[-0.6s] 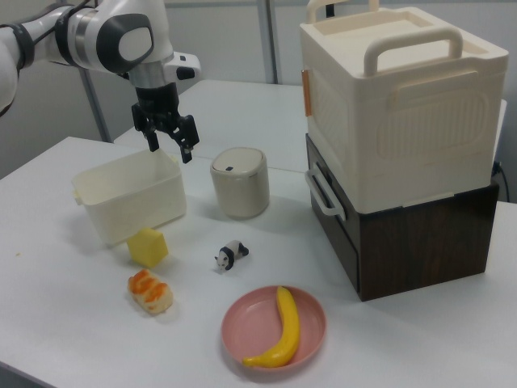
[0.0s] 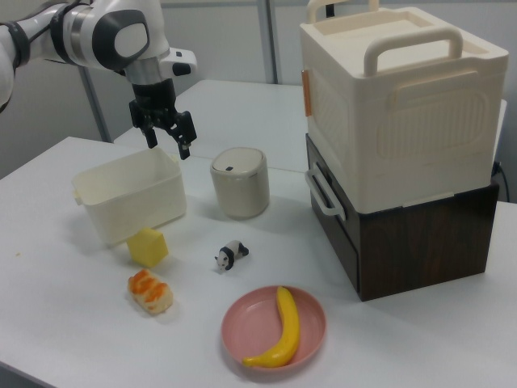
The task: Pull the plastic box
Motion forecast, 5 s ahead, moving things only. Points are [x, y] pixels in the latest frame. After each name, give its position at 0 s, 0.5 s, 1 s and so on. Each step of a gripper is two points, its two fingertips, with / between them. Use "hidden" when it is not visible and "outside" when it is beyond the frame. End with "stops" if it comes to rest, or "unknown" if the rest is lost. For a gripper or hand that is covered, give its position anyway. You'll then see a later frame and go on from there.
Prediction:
gripper: [185, 158]/[155, 148] [180, 156]/[150, 147] [180, 174]/[148, 165] [174, 186]/[138, 180] [160, 175]/[123, 173] [155, 171]/[119, 177] [150, 183]/[116, 193] [152, 193]/[117, 201] [152, 194]/[115, 201] [156, 178]/[120, 182] [169, 156]/[137, 151]

